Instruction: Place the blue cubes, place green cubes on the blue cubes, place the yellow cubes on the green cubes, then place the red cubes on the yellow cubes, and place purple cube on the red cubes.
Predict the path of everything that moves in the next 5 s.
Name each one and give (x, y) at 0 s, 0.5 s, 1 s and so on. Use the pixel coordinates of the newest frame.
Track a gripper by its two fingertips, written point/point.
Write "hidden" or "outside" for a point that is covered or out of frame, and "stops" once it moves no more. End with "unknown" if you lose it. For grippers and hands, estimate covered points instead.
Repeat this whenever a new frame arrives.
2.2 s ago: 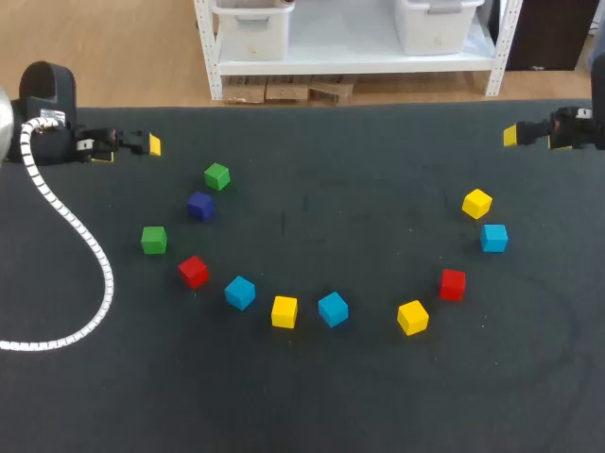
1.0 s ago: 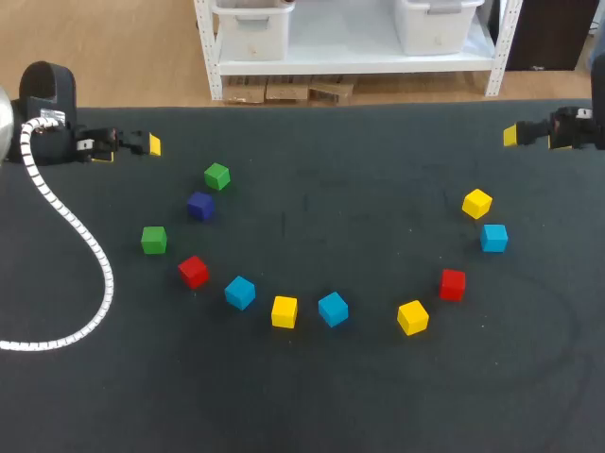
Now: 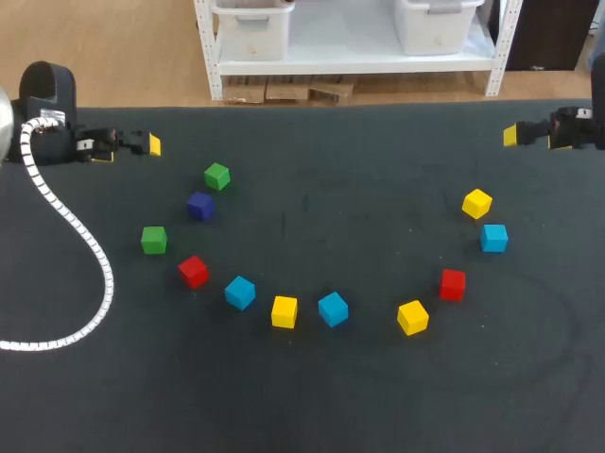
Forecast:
robot's right gripper: (508, 141)/(551, 145) (504, 136)/(546, 137) (522, 112)/(564, 103) (540, 103)/(582, 73) (530, 123)/(561, 85) (535, 149)/(560, 112) (509, 185)/(539, 152) (495, 195)/(542, 173) (497, 207)/(545, 185) (483, 207)/(533, 192) (484, 218)/(535, 205)

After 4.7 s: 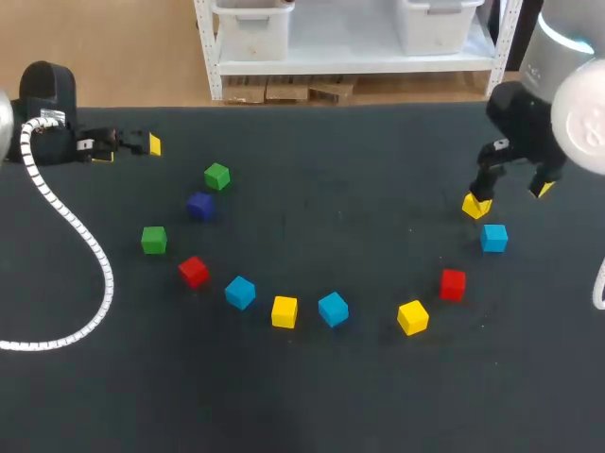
light blue cube: (493, 238) (493, 238) (493, 238) (493, 238) (493, 238) (494, 238) (494, 239) (494, 240) (493, 235) (485, 225) (459, 212)
robot's right gripper: (484, 210)/(534, 195) (483, 221)/(533, 209) (485, 220)/(534, 209) (482, 226)/(533, 216) (477, 232)/(527, 227) (473, 235)/(517, 229) (482, 235)/(506, 232) (487, 237)/(504, 235) (485, 232)/(502, 228) (481, 222)/(495, 215) (452, 212)/(464, 201)

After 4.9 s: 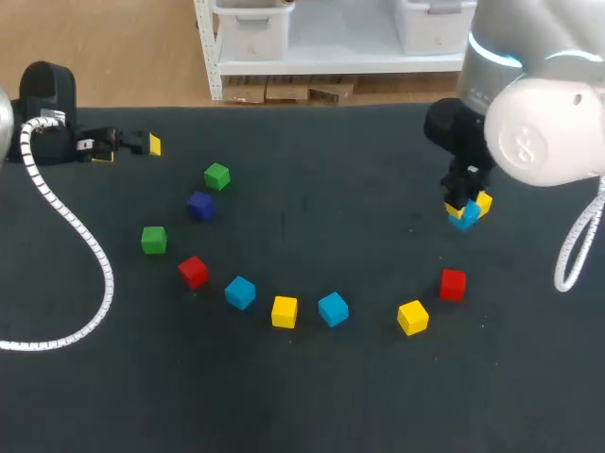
light blue cube: (464, 214) (437, 205) (417, 202) (400, 202) (390, 213) (375, 214) (368, 211) (366, 212) stops
robot's right gripper: (458, 214)/(470, 204) (431, 206)/(440, 194) (412, 202)/(417, 188) (396, 204)/(398, 190) (385, 218)/(384, 204) (372, 218)/(368, 204) (365, 215)/(362, 203) (363, 215)/(360, 203) (363, 220)/(361, 208) (364, 231)/(357, 200) (368, 222)/(365, 188)

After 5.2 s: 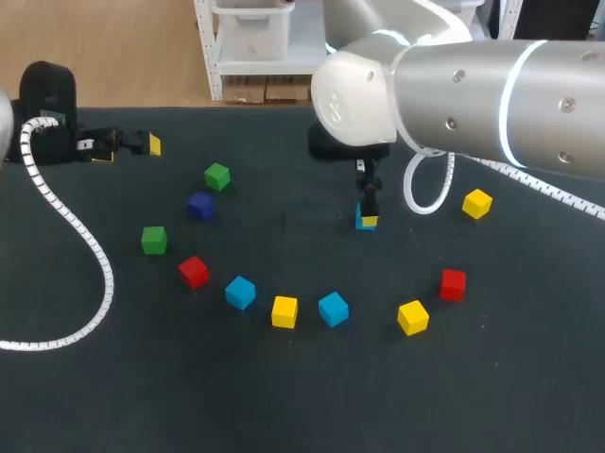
robot's right gripper: (370, 223)/(366, 190) (367, 219)/(364, 201) (367, 218)/(364, 204) (366, 219)/(363, 186) (367, 191)/(378, 159) (370, 201)/(387, 170) (359, 230)/(383, 195) (349, 252)/(375, 213) (345, 265)/(372, 230) (343, 269)/(371, 232) (359, 274)/(391, 245)

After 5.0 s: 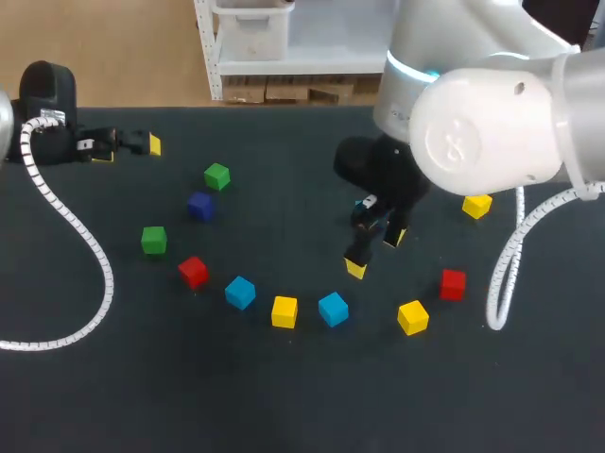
light blue cube: (333, 310) (333, 310) (333, 310) (333, 310) (333, 310) (333, 310) (332, 312) (333, 297) (342, 263) (344, 238) (342, 232)
robot's right gripper: (359, 274)/(391, 245) (342, 290)/(380, 254) (324, 308)/(366, 273) (319, 322)/(361, 286) (317, 329)/(358, 293) (325, 322)/(348, 302) (332, 319)/(345, 307) (336, 303)/(344, 288) (349, 267)/(351, 252) (352, 242)/(351, 227) (349, 235)/(348, 221)

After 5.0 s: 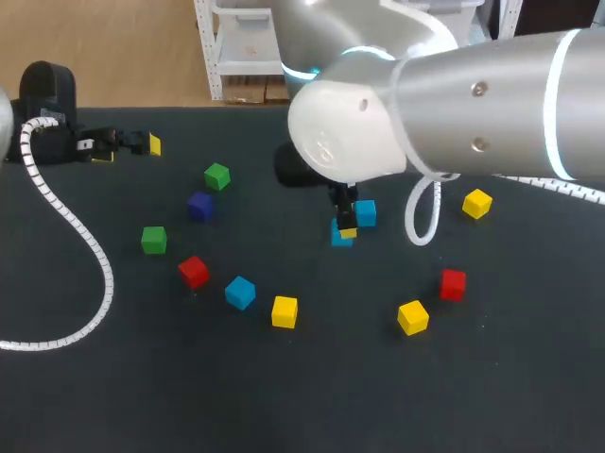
light blue cube: (342, 232) (342, 223) (343, 216) stops
robot's right gripper: (349, 235)/(348, 221) (350, 225)/(348, 212) (349, 217)/(348, 205) (349, 215)/(347, 204) (348, 216)/(346, 205) (347, 218)/(345, 207) (349, 218)/(348, 207) (349, 217)/(347, 206) (348, 216)/(346, 206) (348, 219)/(346, 204) (349, 224)/(344, 192)

